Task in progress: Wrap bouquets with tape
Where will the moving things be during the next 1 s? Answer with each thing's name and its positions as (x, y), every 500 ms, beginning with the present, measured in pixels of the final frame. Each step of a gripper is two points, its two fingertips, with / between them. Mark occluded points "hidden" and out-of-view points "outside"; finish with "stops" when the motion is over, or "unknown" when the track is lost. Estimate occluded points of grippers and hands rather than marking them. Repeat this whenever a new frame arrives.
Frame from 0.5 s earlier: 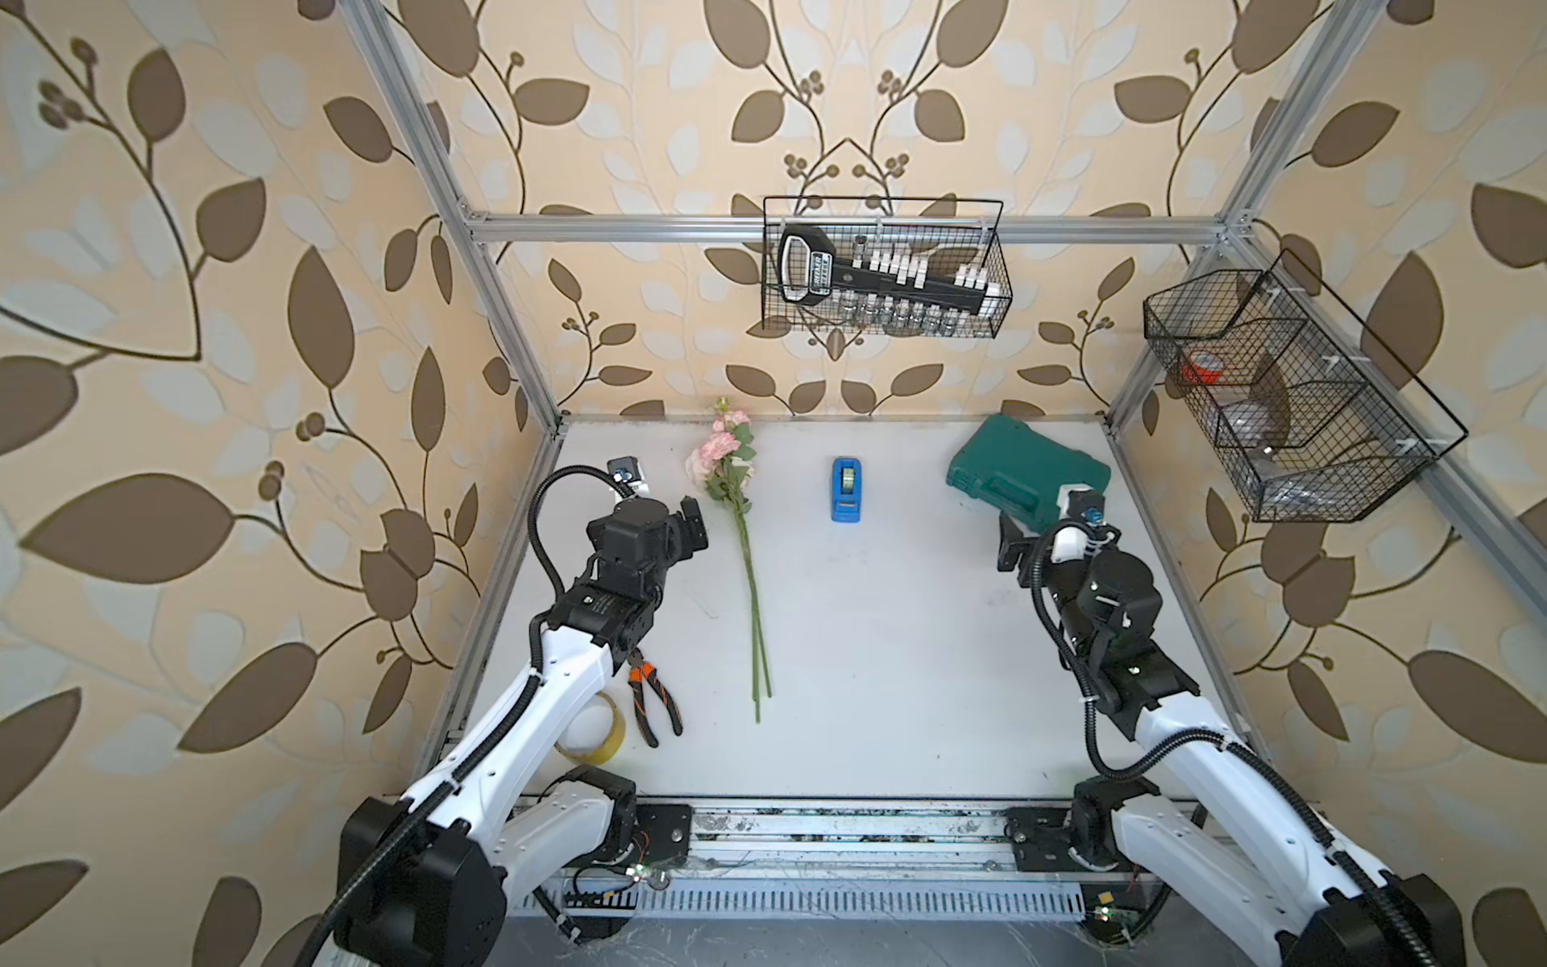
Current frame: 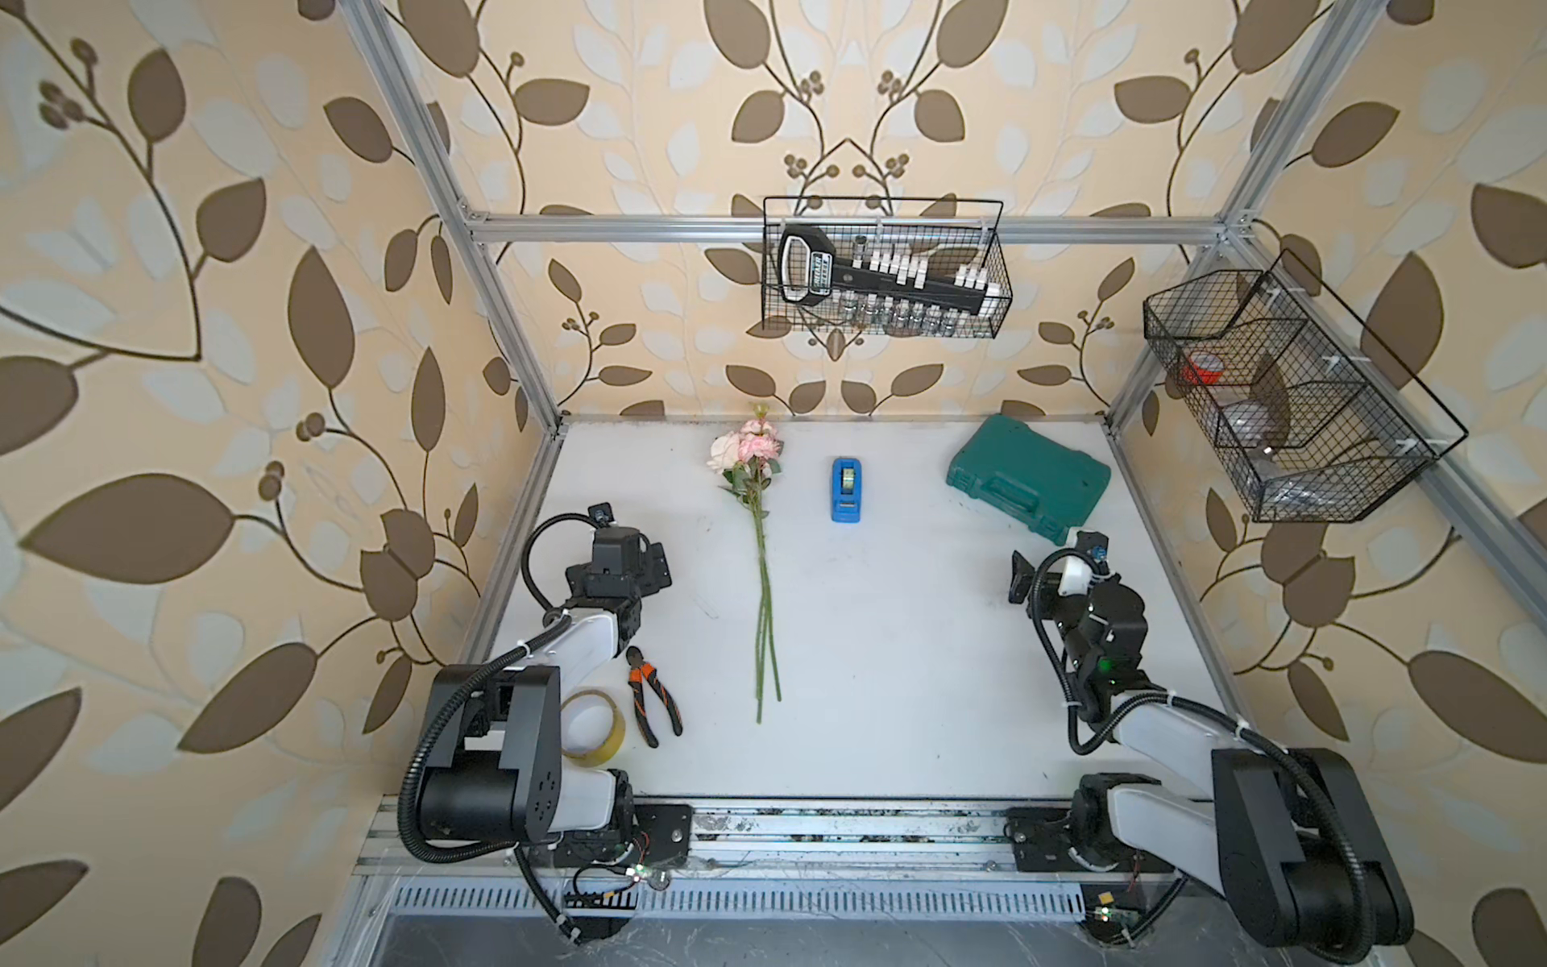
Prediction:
robot's left gripper: (589, 571)/(649, 555) (623, 577)/(680, 571) (629, 570)/(685, 567)

